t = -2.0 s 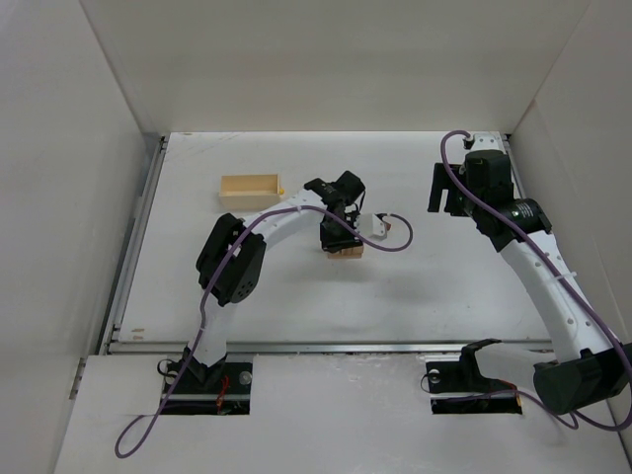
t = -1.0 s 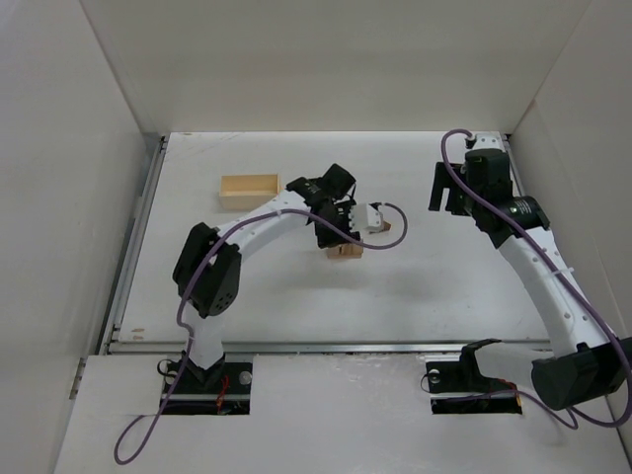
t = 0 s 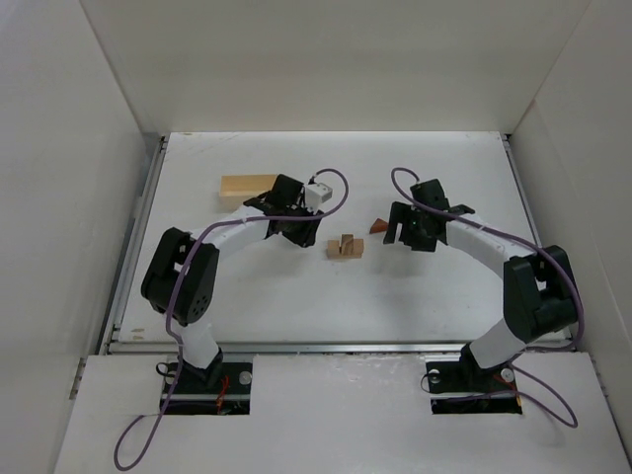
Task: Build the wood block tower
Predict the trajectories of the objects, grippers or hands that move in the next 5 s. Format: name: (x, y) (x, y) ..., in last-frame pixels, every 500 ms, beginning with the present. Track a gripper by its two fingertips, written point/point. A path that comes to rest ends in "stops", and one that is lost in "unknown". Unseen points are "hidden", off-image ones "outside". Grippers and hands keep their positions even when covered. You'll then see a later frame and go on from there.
robot's left gripper: (307, 238)/(314, 242) (310, 244)/(317, 248) (316, 248)/(323, 253) (320, 245)/(327, 250) (321, 243)/(328, 248) (322, 243)/(328, 248) (321, 244)/(328, 249) (316, 237)/(323, 243) (306, 229)/(313, 235) stops
robot's right gripper: (384, 241)/(410, 247) (371, 245)/(397, 250) (367, 245)/(392, 249) (364, 246)/(390, 250) (364, 244)/(389, 247) (365, 242)/(390, 245) (364, 241)/(390, 244) (372, 239)/(400, 241) (374, 221)/(402, 223) (372, 223)/(399, 224) (372, 228)/(393, 230)

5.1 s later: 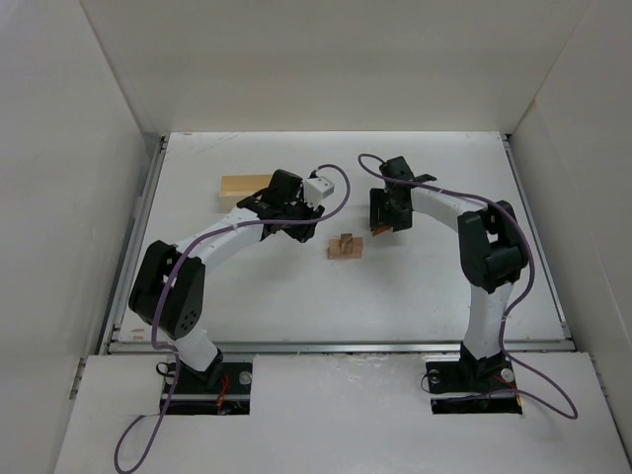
reddish-brown triangular roof block: (380, 227) (381, 227) (390, 210) (408, 192) (413, 203) hidden hidden hidden (408, 207) (400, 215) (379, 221)
robot's left gripper: (306, 228)/(313, 234) (306, 228)/(313, 234) (306, 226)/(313, 233) (342, 131)/(357, 155) (392, 178)/(403, 209) (403, 185)/(417, 216) (404, 196)/(415, 218) (407, 206)/(413, 218) (406, 207)/(412, 217) (399, 214)/(402, 224) (354, 206)/(357, 216)
robot's right gripper: (372, 229)/(393, 230) (374, 227)/(390, 228) (380, 215)/(396, 215) (397, 196)/(413, 184) (399, 211)/(414, 194) (396, 215)/(410, 197) (394, 218)/(407, 201) (396, 218)/(410, 201) (396, 217)/(409, 200) (387, 225)/(412, 194) (406, 228)/(437, 202)

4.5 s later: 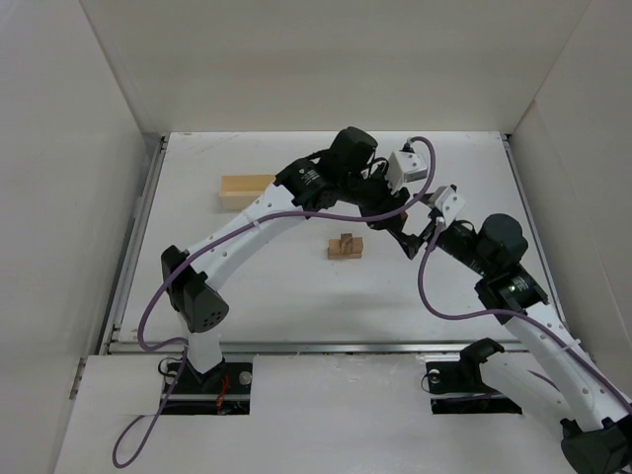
reddish-brown triangular roof block: (401, 215) (380, 221) (359, 227) (342, 231) hidden hidden hidden hidden hidden hidden hidden
robot's left gripper: (399, 214)/(402, 224) (354, 206)/(357, 216) (341, 224)/(342, 235) (349, 225)/(347, 236) (352, 229)/(350, 239) (356, 231)/(353, 241) stops
robot's right gripper: (387, 225)/(412, 194) (406, 228)/(437, 202) (440, 222)/(480, 207) (457, 218)/(500, 209) (458, 220)/(502, 211) stops

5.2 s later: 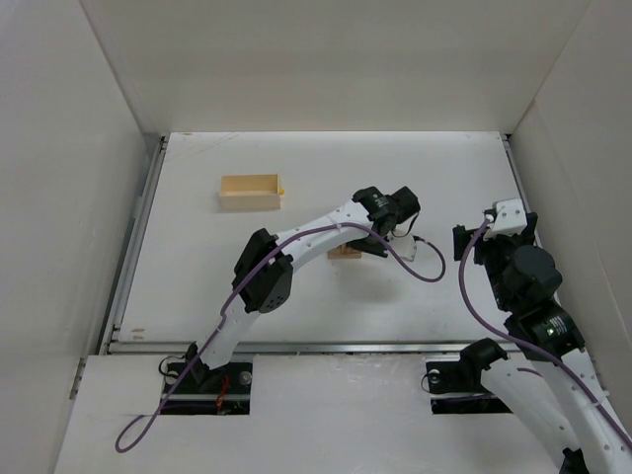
robot's left gripper: (353, 234)/(351, 244) (353, 234)/(350, 244) (354, 232)/(350, 246) (356, 228)/(351, 246) (347, 219)/(346, 240) (341, 203)/(344, 232) (340, 202)/(342, 229) (345, 219)/(344, 245) (344, 228)/(345, 250) (347, 229)/(348, 240) (347, 232)/(348, 241)

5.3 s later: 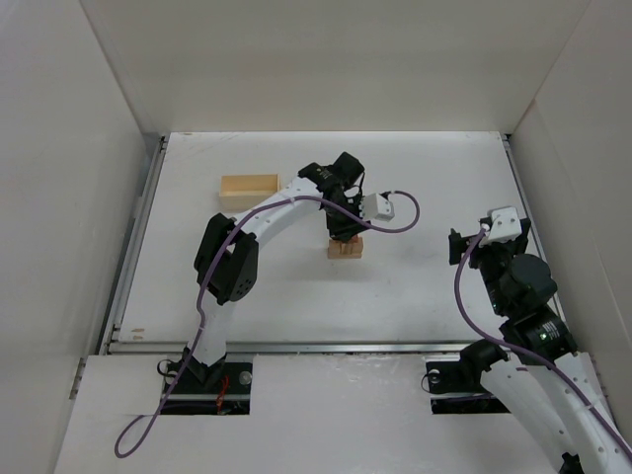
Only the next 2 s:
robot's left gripper: (347, 233)/(348, 241) (347, 231)/(348, 244) (345, 224)/(348, 244) (291, 161)/(306, 179) (172, 174)/(199, 176)
robot's right gripper: (452, 226)/(494, 217) (452, 226)/(494, 217) (452, 226)/(494, 217) (445, 227)/(486, 216) (469, 202)/(511, 208)

